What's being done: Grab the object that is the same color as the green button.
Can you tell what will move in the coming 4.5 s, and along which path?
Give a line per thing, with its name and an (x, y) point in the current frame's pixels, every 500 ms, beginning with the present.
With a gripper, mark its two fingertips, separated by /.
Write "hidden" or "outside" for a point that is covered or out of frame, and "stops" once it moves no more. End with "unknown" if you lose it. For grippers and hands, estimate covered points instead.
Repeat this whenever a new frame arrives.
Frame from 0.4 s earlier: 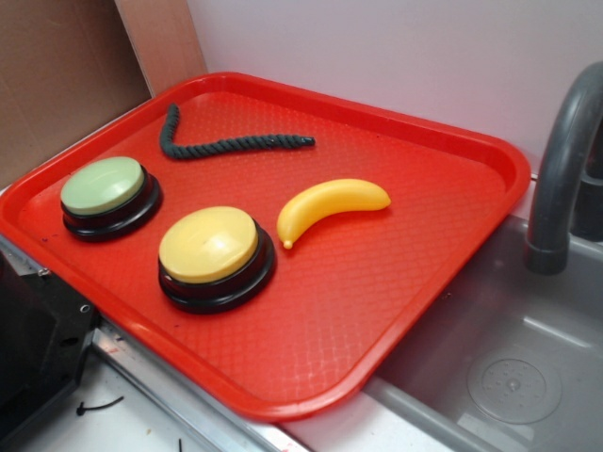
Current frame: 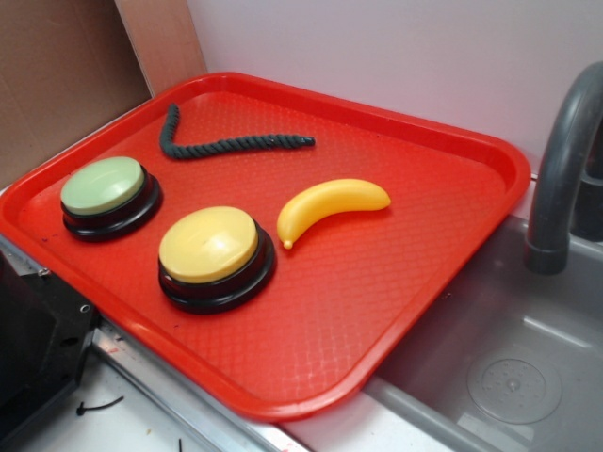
dark green rope: (217, 146) (217, 146) (217, 146) (217, 146) (218, 145) (218, 144) (220, 140) (223, 140) (209, 114) (191, 80)
robot's right gripper: outside outside (62, 51)/(136, 13) (143, 110)/(202, 80) (151, 146)/(207, 121) (163, 149)/(204, 130) (176, 145)/(197, 135) (179, 144)/(195, 137) (166, 110)/(184, 104) (182, 25)/(199, 18)

